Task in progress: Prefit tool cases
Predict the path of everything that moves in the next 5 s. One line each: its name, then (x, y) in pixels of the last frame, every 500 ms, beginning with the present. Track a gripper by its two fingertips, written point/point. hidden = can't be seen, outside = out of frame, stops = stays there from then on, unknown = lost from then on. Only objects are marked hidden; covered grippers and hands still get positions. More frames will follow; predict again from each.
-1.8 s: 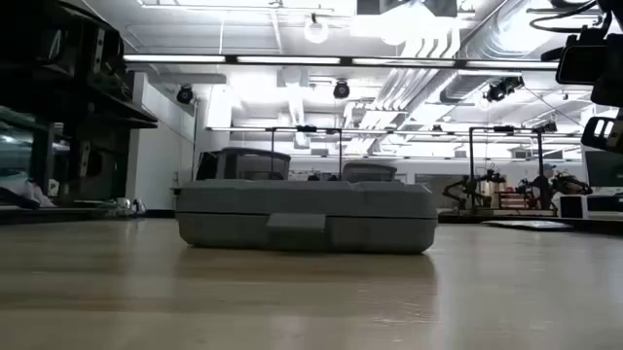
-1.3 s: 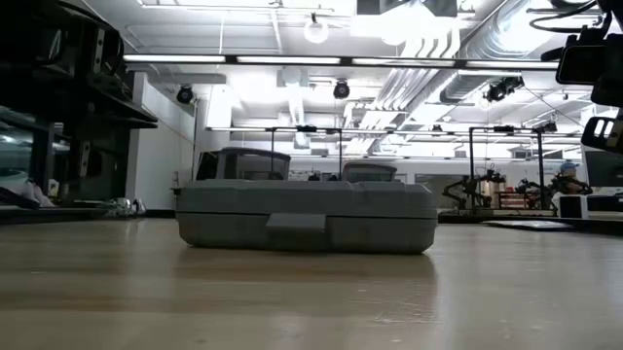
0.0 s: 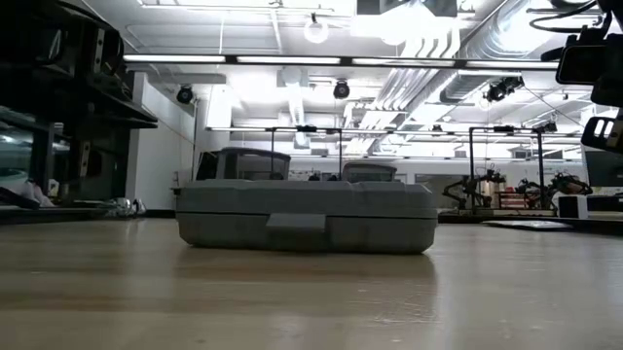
robot's left gripper: (155, 125)/(156, 122) (155, 125)/(156, 122) (155, 125)/(156, 122) (155, 125)/(156, 122) (155, 124)/(156, 122) (155, 125)/(156, 122) (155, 125)/(156, 122) (172, 132)/(173, 130) (177, 122)/(177, 120) (186, 34)/(185, 32) outside
robot's right gripper: (612, 87)/(612, 87) (612, 87)/(612, 87) (612, 87)/(612, 87) (612, 87)/(612, 87) (612, 87)/(612, 87) outside (522, 116)/(522, 116) (496, 104)/(496, 104) (489, 77)/(489, 78) (490, 47)/(490, 47) outside

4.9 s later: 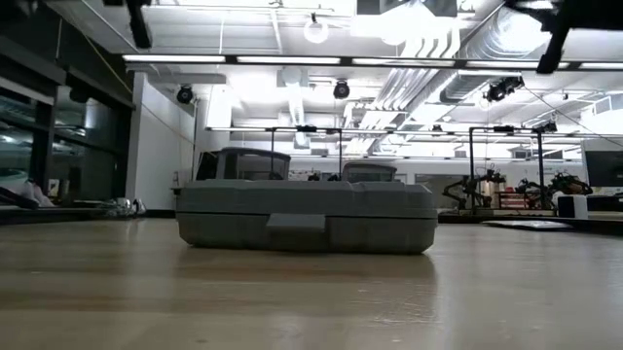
gray plastic tool case: (307, 216) (307, 216) (307, 216) (307, 216) (307, 216) (330, 215) (354, 214) (354, 214) (347, 208) (347, 195) (347, 188)
robot's left gripper: outside outside outside (242, 4)/(243, 1) (248, 27)/(249, 24) (248, 31)/(249, 29) (252, 101)/(253, 99) (233, 227)/(234, 227) (245, 224)/(246, 224) (250, 185)/(251, 184) (256, 182)/(257, 181)
robot's right gripper: (502, 3)/(502, 3) outside (366, 31)/(366, 32) (354, 166)/(354, 166) (352, 173)/(352, 173) (375, 198)/(375, 198) (381, 163)/(381, 163) (438, 216)/(438, 216) (439, 223)/(439, 223) (431, 189)/(431, 189) (438, 190)/(438, 190)

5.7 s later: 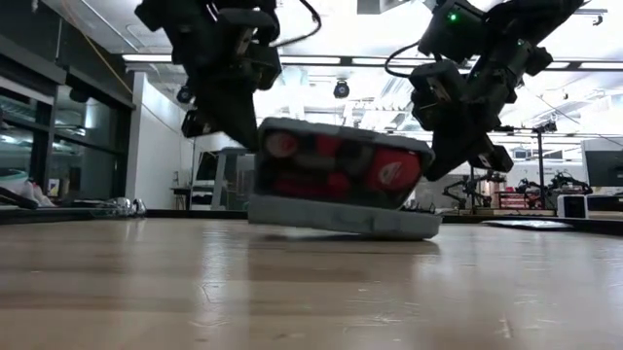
gray plastic tool case: (344, 181) (322, 199) (300, 216) (296, 221) stops
robot's left gripper: (264, 148)/(264, 146) (294, 134)/(295, 133) (292, 177)/(293, 176) (292, 178)/(293, 177) (278, 167)/(278, 166) (240, 166)/(241, 165) (192, 208)/(192, 207) (203, 212)/(204, 212) (220, 220)/(221, 219) (231, 239)/(232, 237) (280, 166)/(280, 165)
robot's right gripper: (425, 175)/(425, 175) (381, 136)/(381, 136) (385, 141)/(385, 141) (392, 143)/(392, 143) (398, 150)/(398, 150) (406, 194)/(406, 194) (387, 177)/(387, 177) (394, 183)/(394, 183) stops

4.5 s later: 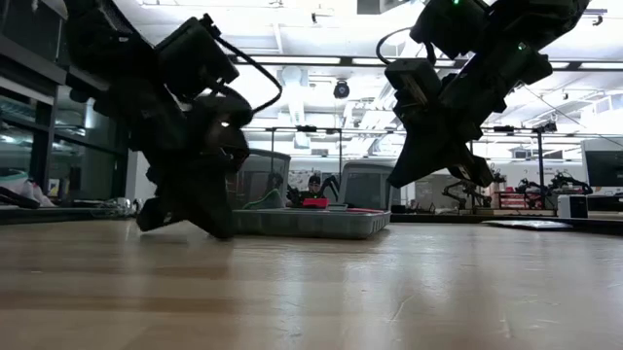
gray plastic tool case: (300, 223) (300, 223) (291, 225) (269, 229) (256, 232) stops
robot's left gripper: (231, 239)/(232, 237) (280, 166)/(280, 165) (258, 214)/(258, 214) (221, 197)/(221, 197) (255, 148)/(255, 148) (226, 182)/(228, 180) (249, 158)/(255, 151) (203, 176)/(204, 171) (224, 179)/(224, 176) (207, 187)/(199, 187) (250, 176)/(245, 173)
robot's right gripper: (393, 185)/(393, 185) (393, 184)/(393, 184) (395, 186)/(395, 186) (395, 185)/(395, 185) (390, 177)/(390, 177) (391, 177)/(391, 177) (391, 177)/(391, 177) (384, 176)/(384, 176) (357, 158)/(357, 158) (365, 175)/(365, 175) (342, 189)/(342, 189)

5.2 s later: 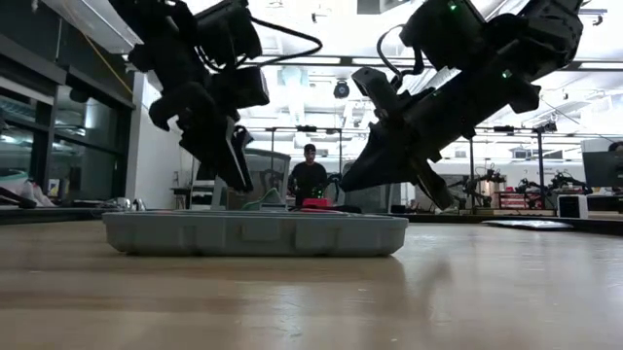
gray plastic tool case: (256, 232) (256, 232) (269, 233) (257, 232) (257, 232) (257, 232) (257, 232) (269, 232) (281, 231) stops
red and black pliers: hidden hidden hidden (259, 200) (261, 202) (263, 204) (265, 206) (268, 193) (272, 180) (212, 156) (129, 192)
robot's left gripper: (251, 190)/(245, 189) (270, 226)/(263, 230) (264, 222)/(262, 223) (243, 147)/(243, 147) (229, 151)/(229, 151) (250, 191)/(245, 187) (271, 201)/(268, 201) (268, 219)/(266, 220) (270, 201)/(270, 201) (201, 160)/(201, 160) (116, 210)/(117, 210)

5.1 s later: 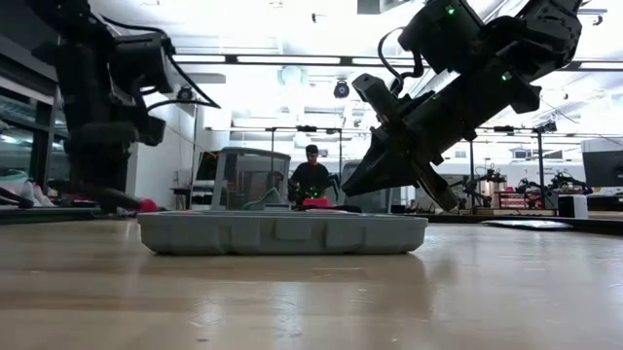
gray plastic tool case: (283, 231) (283, 231) (283, 231) (283, 231) (283, 231) (283, 231) (283, 231) (282, 231) (295, 231) (320, 229) (326, 229)
red and black pliers: (113, 199) (108, 220) stops
robot's left gripper: (112, 211)/(114, 210) (116, 184)/(119, 182) (212, 93)/(212, 93) (240, 80)/(240, 80) (233, 132)/(233, 132) (249, 149)/(249, 149) (224, 168)/(224, 168) (220, 209)/(213, 211) (220, 224)/(220, 224) (231, 182)/(231, 182) (217, 170)/(217, 170)
robot's right gripper: (345, 192)/(345, 193) (345, 192)/(345, 192) (337, 184)/(337, 184) (334, 180)/(334, 180) (326, 159)/(326, 159) (323, 161)/(324, 163) (318, 156)/(321, 159) (314, 153)/(317, 155) (318, 171)/(321, 173) stops

